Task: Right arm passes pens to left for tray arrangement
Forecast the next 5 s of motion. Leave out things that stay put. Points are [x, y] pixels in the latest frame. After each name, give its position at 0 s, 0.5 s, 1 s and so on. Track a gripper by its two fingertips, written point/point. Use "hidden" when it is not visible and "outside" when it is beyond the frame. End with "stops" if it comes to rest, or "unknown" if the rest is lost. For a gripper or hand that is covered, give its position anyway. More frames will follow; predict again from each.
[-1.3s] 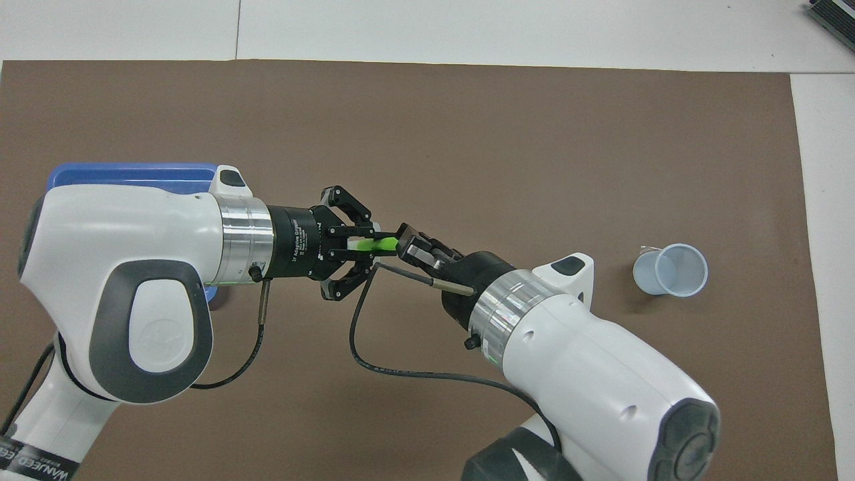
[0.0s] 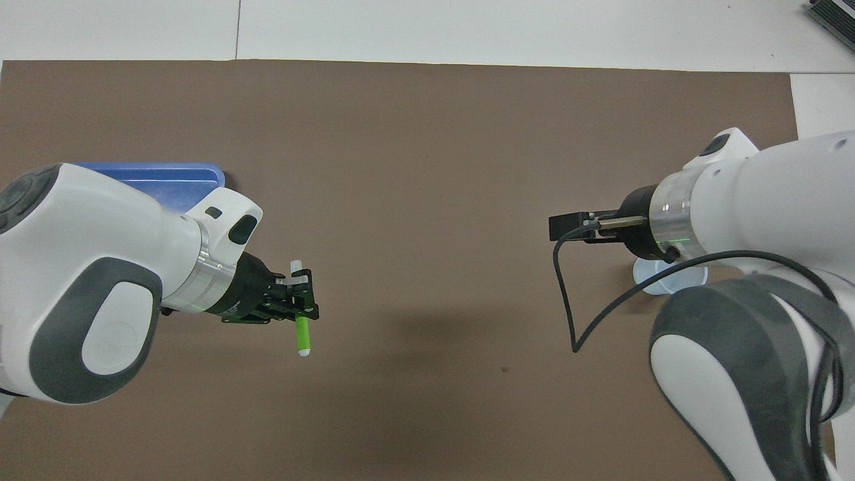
green pen: [301, 309] [219, 296] [165, 282] [159, 262] [168, 242] [177, 235] [184, 235] stops
robot's left gripper: [320, 309]/[310, 313] [222, 301]/[211, 299] [167, 282]/[156, 279] [164, 259]/[154, 258] [179, 245]/[169, 243] [186, 238]/[176, 237] [192, 236]/[169, 234] [198, 233]/[151, 227] [177, 221]/[126, 216] [134, 201]/[72, 196] [106, 203]/[34, 199]
robot's right gripper: [607, 231]/[547, 230] [671, 221]/[609, 234] [678, 223]/[616, 235] [746, 231]/[679, 238] [754, 237]/[687, 243] [790, 240]/[722, 241] [782, 232]/[715, 233] [784, 238]/[716, 240] [795, 239]/[726, 239] stops

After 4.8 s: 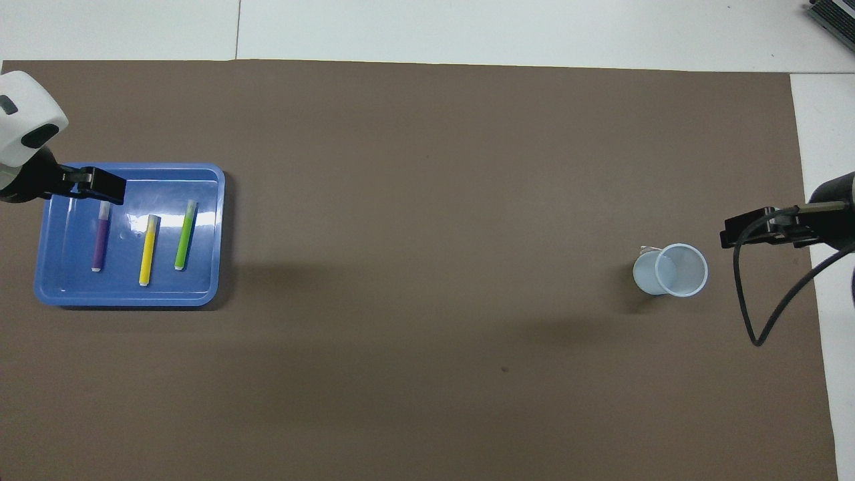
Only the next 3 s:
robot's left gripper: [119, 195]/[52, 190] [85, 214]/[11, 214] [33, 220]/outside [68, 226]/outside [70, 257]/outside [59, 261]/outside [58, 262]/outside

